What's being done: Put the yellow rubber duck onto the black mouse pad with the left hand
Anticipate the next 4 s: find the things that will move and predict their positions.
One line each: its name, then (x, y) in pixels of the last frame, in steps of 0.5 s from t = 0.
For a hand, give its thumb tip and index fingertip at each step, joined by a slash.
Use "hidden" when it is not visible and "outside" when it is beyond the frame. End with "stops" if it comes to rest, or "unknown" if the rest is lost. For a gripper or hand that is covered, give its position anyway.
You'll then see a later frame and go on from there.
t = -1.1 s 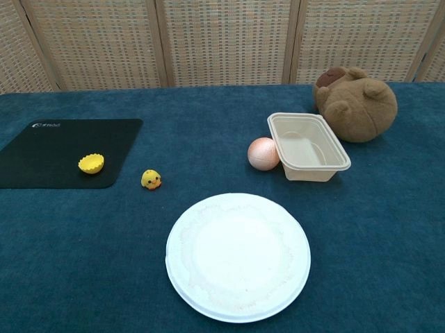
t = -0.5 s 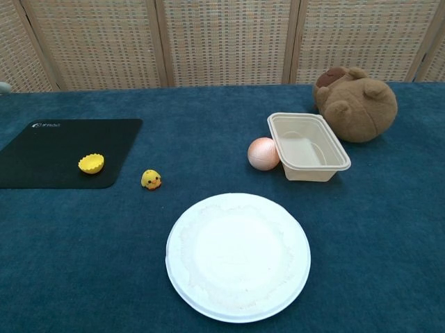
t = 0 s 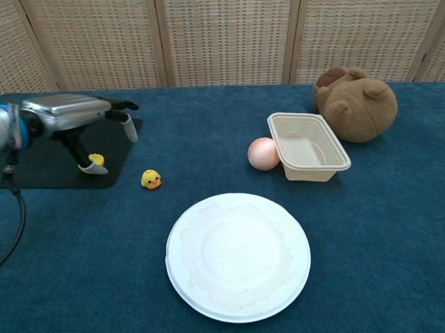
yellow rubber duck: (151, 180) (151, 180) (151, 180) (141, 165) (111, 146) (72, 151) (88, 160) stops
left robot hand: (106, 171)/(134, 140) (135, 183)/(159, 159) (144, 188)/(162, 173) (139, 174)/(152, 162) (109, 154)/(122, 141) (70, 157)/(82, 146) (81, 162)/(97, 146) (56, 144)/(81, 82) outside

